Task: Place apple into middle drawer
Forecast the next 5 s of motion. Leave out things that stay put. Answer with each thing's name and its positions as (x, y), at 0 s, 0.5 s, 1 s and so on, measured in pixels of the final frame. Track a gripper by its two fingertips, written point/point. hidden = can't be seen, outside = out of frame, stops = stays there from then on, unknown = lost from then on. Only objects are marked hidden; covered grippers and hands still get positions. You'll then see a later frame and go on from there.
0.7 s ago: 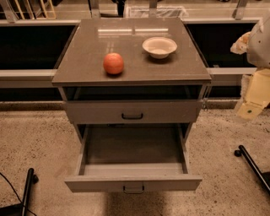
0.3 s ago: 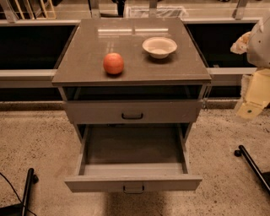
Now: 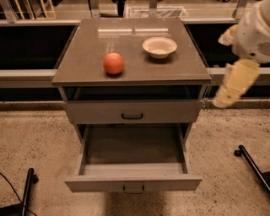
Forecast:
red apple: (113, 64) (113, 64) (113, 64) (113, 64) (113, 64) (108, 63) (110, 60) (116, 55) (123, 50) (123, 65) (124, 80)
robot gripper: (218, 104)/(220, 41) (159, 69)/(167, 22) (130, 62)/(141, 29) (119, 68)/(131, 44) (117, 70)/(127, 49) (107, 72)/(115, 53) (109, 70)/(115, 50) (116, 67)/(120, 44) (123, 64)/(125, 38) (124, 79)/(124, 52) (124, 94)/(124, 68)

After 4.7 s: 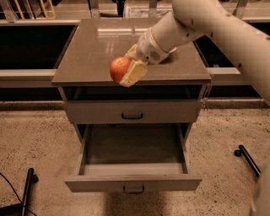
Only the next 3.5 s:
red apple: (123, 71) (124, 85) (125, 99) (127, 115) (129, 134) (128, 144) (128, 149) (127, 152)
robot gripper: (123, 84)/(123, 58) (124, 98)/(124, 73) (125, 112)/(126, 88) (126, 127)/(128, 104) (127, 145)/(129, 124) (125, 155)/(129, 136) (125, 159)/(129, 141) (124, 162)/(129, 144)

